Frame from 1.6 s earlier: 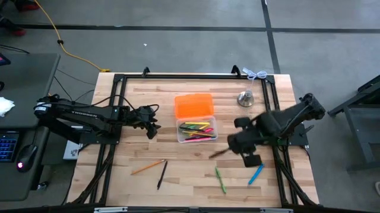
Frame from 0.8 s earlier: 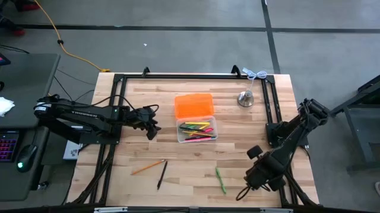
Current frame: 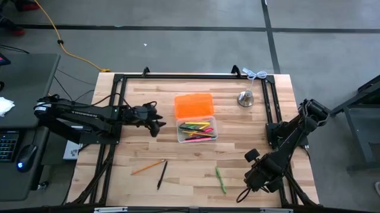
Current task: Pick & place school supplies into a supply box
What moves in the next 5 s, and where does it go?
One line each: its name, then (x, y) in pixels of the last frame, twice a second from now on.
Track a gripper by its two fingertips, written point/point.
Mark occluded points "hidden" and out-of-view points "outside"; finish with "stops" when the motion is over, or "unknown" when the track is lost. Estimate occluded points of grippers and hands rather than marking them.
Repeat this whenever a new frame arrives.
robot's left gripper: (163, 118)/(166, 124) (164, 115)/(168, 122) (160, 119)/(163, 126) (154, 119)/(155, 126) (153, 122)/(153, 128) stops
robot's right gripper: (260, 174)/(259, 172) (260, 173)/(258, 171) (260, 173)/(258, 171) (260, 173)/(259, 171) (262, 174)/(260, 172) (258, 176)/(255, 173) (257, 176)/(254, 172) (257, 177)/(254, 172) (255, 174)/(252, 170) (253, 171)/(252, 170) (252, 172)/(252, 171)

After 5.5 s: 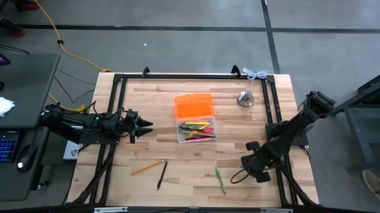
blue pen: (253, 168) (244, 160) (236, 152) (245, 145) (258, 148) (265, 150) (253, 144) (230, 132) (211, 124) (202, 119) (192, 118)
robot's right gripper: (252, 167)/(251, 166) (245, 163)/(245, 163) (236, 154)/(236, 153) (246, 147)/(245, 147) (259, 149)/(258, 149) (270, 154)/(269, 153) (256, 148)/(255, 147) (232, 135)/(231, 134) (211, 126)/(211, 125) (202, 119)/(202, 119) (193, 118)/(193, 117)

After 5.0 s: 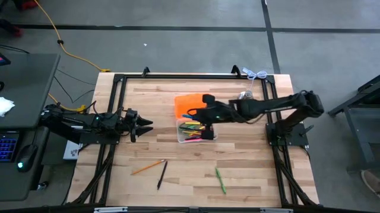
blue pen: (192, 118) (194, 118) (197, 119) (198, 120) (199, 121) (199, 124) (198, 125) (196, 128) (198, 131) stops
robot's right gripper: (193, 118)/(193, 117) (194, 118)/(194, 117) (198, 119)/(198, 118) (199, 119)/(199, 118) (199, 122)/(199, 121) (201, 126)/(201, 125) (198, 128)/(198, 127) (198, 132)/(198, 132) (199, 132)/(199, 131) (200, 134)/(200, 133) (199, 135)/(199, 132)

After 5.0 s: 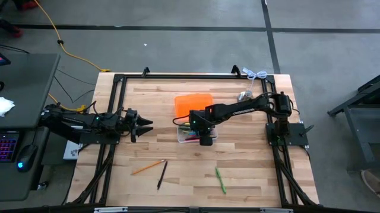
robot's right gripper: (199, 135)/(199, 132) (198, 133)/(198, 129) (199, 130)/(199, 126) (204, 136)/(204, 132) (210, 145)/(210, 140) (216, 156)/(216, 150) (222, 170)/(223, 165) (221, 178)/(224, 173) (218, 174)/(222, 171) (215, 175)/(219, 173) (218, 178)/(222, 176)

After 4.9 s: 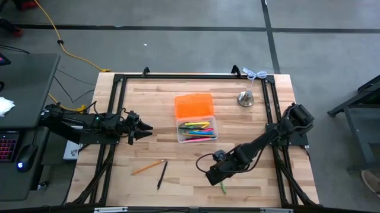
green pen: (220, 180) (220, 180) (220, 180) (220, 180) (220, 180) (221, 180) (222, 180) (222, 180) (222, 180) (222, 175) (218, 167)
robot's right gripper: (217, 178)/(221, 176) (216, 178)/(220, 176) (216, 177)/(220, 175) (218, 177)/(222, 175) (217, 180)/(221, 178) (218, 177)/(222, 176) (218, 175)/(219, 175) (218, 175)/(220, 175) (221, 174)/(221, 174) (221, 171)/(221, 171) (216, 167)/(216, 167)

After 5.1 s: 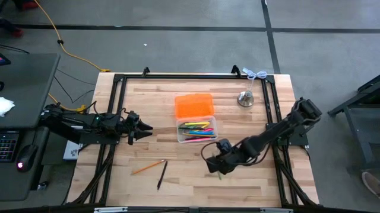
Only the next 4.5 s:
green pen: (217, 166) (213, 150) (197, 131) (191, 123) (201, 120) (213, 131) (220, 139) (227, 148) (220, 145) (204, 135)
robot's right gripper: (215, 163)/(215, 163) (213, 147)/(213, 147) (198, 132)/(198, 132) (188, 121)/(188, 121) (202, 114)/(202, 114) (218, 132)/(218, 132) (232, 148)/(232, 148) (235, 151)/(235, 151) (226, 141)/(226, 141) (206, 133)/(206, 133)

